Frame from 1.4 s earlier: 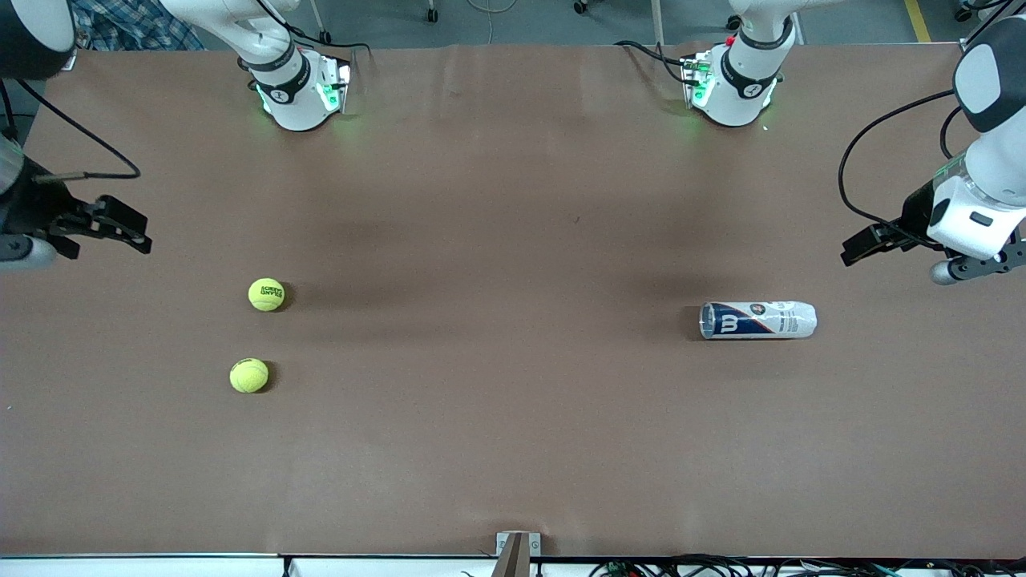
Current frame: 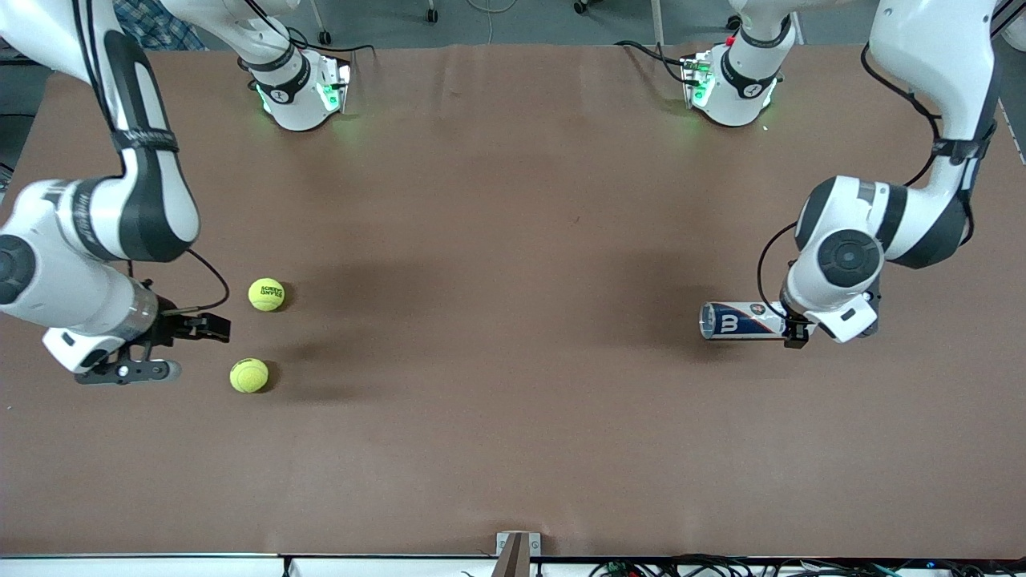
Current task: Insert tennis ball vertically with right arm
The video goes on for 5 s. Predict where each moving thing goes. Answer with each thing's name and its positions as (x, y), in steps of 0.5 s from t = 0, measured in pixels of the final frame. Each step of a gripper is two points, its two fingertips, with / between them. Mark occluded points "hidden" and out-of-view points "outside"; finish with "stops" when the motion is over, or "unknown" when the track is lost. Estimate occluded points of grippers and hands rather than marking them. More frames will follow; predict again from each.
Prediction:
plain yellow tennis ball: (248, 375) (248, 375) (248, 375) (248, 375) (248, 375) (248, 375) (248, 375) (252, 367) (292, 327) (364, 276) (395, 269)
white and blue tennis ball can: (758, 321) (758, 321) (758, 322) (754, 323) (714, 330) (648, 325) (578, 316) (529, 323) (486, 324) (449, 310) (448, 309)
robot's left gripper: (787, 334)/(790, 289) (768, 341)/(768, 299) (758, 344)/(760, 304) (757, 340)/(758, 312) (719, 350)/(720, 320) (651, 344)/(654, 312) (578, 339)/(582, 307) (535, 350)/(535, 317) (492, 350)/(491, 317) (437, 330)/(436, 299) (436, 332)/(436, 301)
robot's right gripper: (171, 340)/(223, 336) (196, 359)/(244, 356) (204, 373)/(250, 370) (212, 373)/(257, 371) (217, 378)/(261, 375) (220, 379)/(264, 376) (230, 377)/(264, 375) (235, 379)/(266, 376) (267, 328)/(303, 327) (362, 263)/(398, 269) (377, 260)/(413, 266)

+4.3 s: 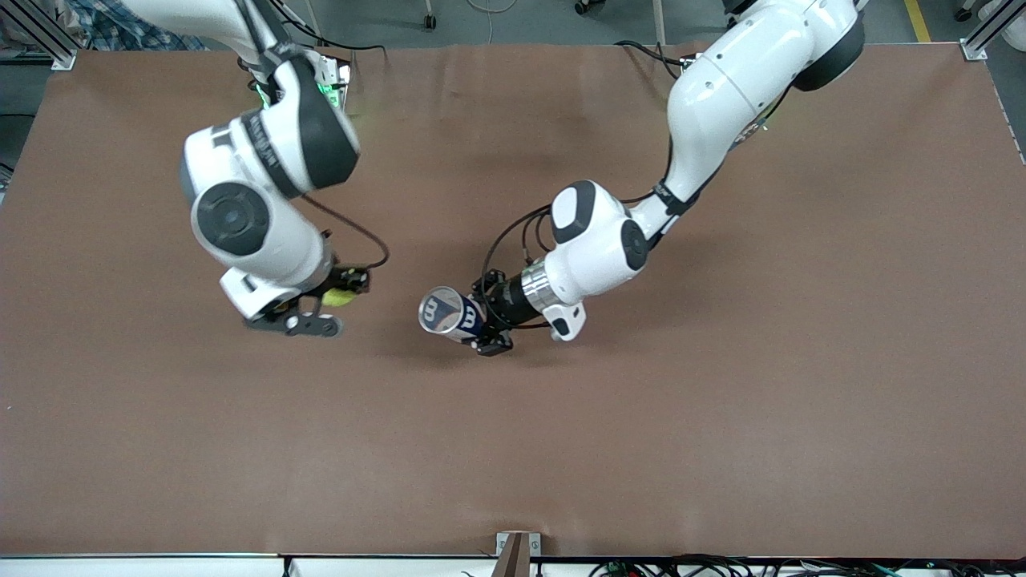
plain yellow tennis ball: (338, 288) (393, 262) (399, 276) (423, 285) (447, 293) (459, 299) (464, 305) (465, 308) (467, 309) (473, 313) (473, 315)
white and blue tennis ball can: (459, 317) (438, 303) (458, 314) (468, 319) (478, 324) (479, 324) (479, 322) (479, 321) stops
robot's left gripper: (461, 343)/(458, 311) (432, 326)/(432, 296) (446, 339)/(447, 308) (455, 339)/(457, 309) (463, 344)/(465, 313) stops
robot's right gripper: (322, 283)/(358, 287) (377, 256)/(413, 262) (383, 273)/(419, 280) (398, 290)/(434, 296) (432, 289)/(467, 295) (447, 295)/(482, 300) (450, 302)/(485, 307) (451, 304)/(485, 310) (448, 304)/(487, 310) (442, 302)/(491, 310) (362, 298)/(414, 304)

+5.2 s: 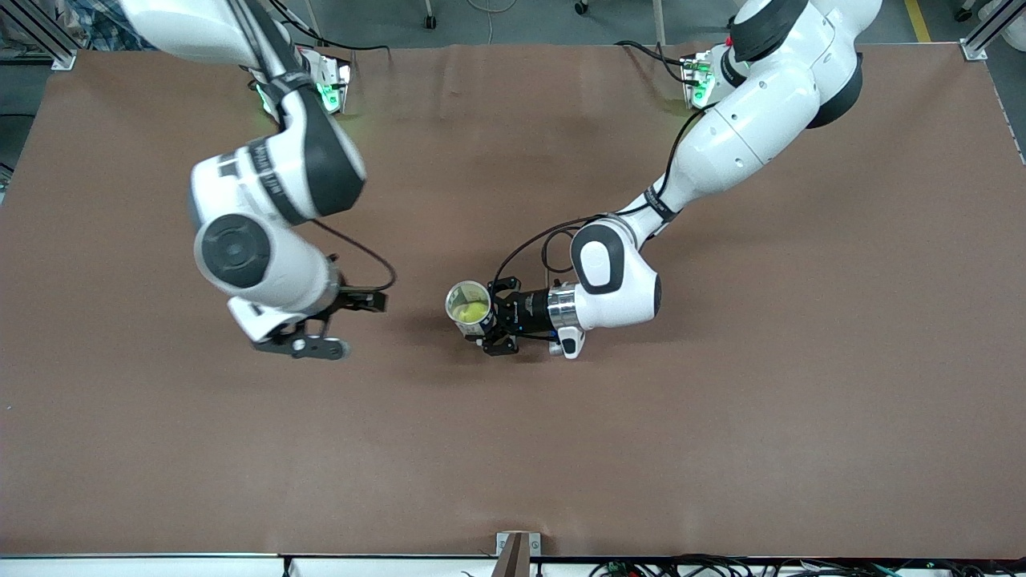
yellow tennis ball with black logo: hidden (266, 293) (266, 293) (266, 293) (266, 293) (266, 293) (266, 293) (271, 289) (283, 274) (367, 262) (431, 272)
robot's right gripper: (320, 299)/(372, 305) (225, 291)/(275, 294) (229, 278)/(272, 278) (226, 277)/(269, 278) (226, 286)/(268, 286) (235, 294)/(275, 294) (246, 297)/(281, 297) (258, 294)/(286, 293) (267, 278)/(301, 276) (352, 258)/(389, 262) (418, 270)/(454, 277)

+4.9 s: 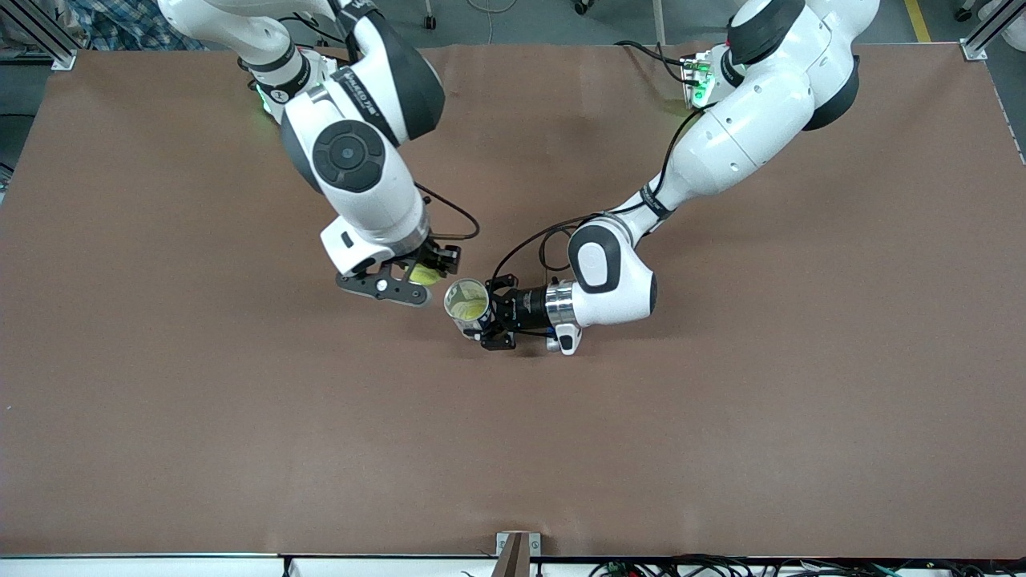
yellow tennis ball with black logo: (425, 268) (451, 287) (458, 296) (468, 299) (470, 301) (470, 304) (471, 309) stops
robot's left gripper: (462, 332)/(464, 302) (462, 332)/(464, 302) (462, 333)/(464, 302) (462, 332)/(464, 302) (462, 332)/(464, 301) (462, 333)/(464, 302) (464, 336)/(467, 298) (465, 335)/(468, 294) (470, 333)/(474, 292) (478, 339)/(481, 298) (487, 337)/(489, 296)
robot's right gripper: (406, 264)/(442, 272) (432, 282)/(468, 288) (441, 294)/(476, 300) (450, 294)/(485, 299) (449, 295)/(483, 301) (437, 294)/(486, 303) (383, 270)/(435, 281) (275, 230)/(333, 238) (141, 203)/(198, 204) (47, 206)/(112, 210) (28, 240)/(97, 244)

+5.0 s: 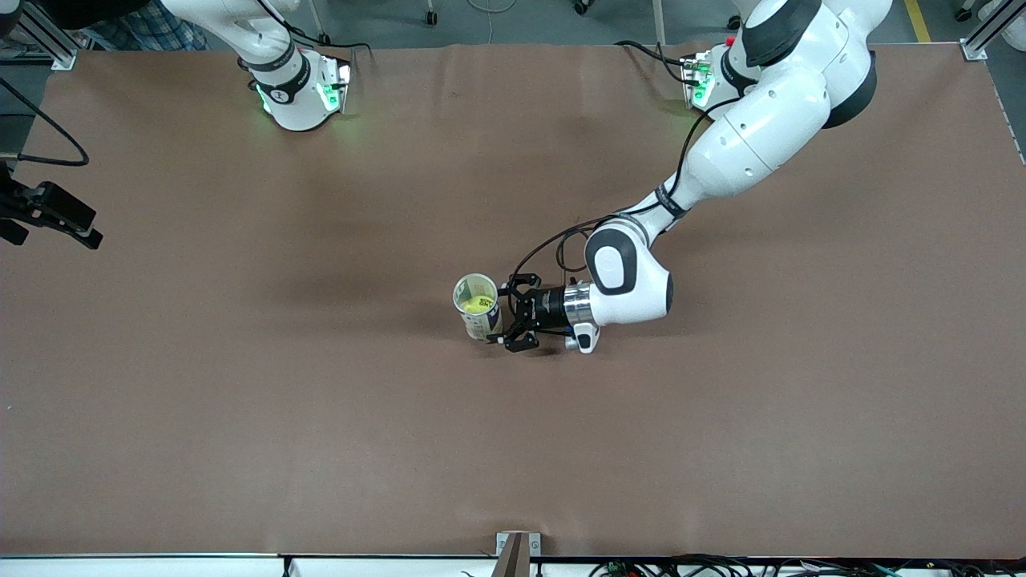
robot's left gripper: (486, 337)/(489, 296) (504, 342)/(506, 301) (554, 373)/(557, 333) (613, 382)/(628, 347) (702, 364)/(737, 339) (748, 331)/(793, 316) (819, 258)/(876, 252) (842, 195)/(907, 194) (844, 182)/(912, 183) (851, 160)/(920, 165) (862, 152)/(933, 156)

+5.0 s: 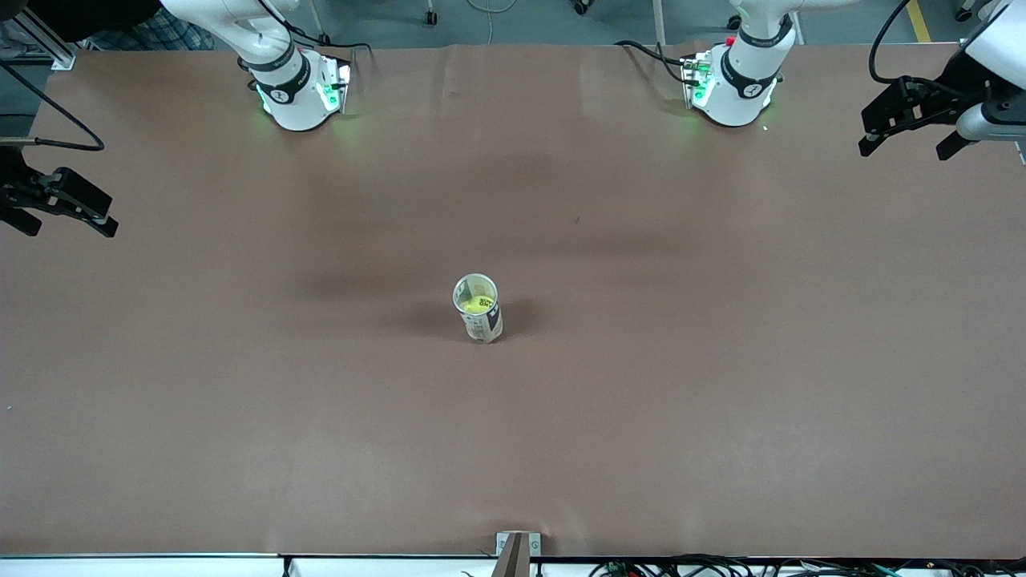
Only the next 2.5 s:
robot's left gripper: (863, 153)/(934, 156) (862, 151)/(933, 154) (861, 142)/(931, 144) (860, 141)/(930, 142) (853, 136)/(924, 138) unknown

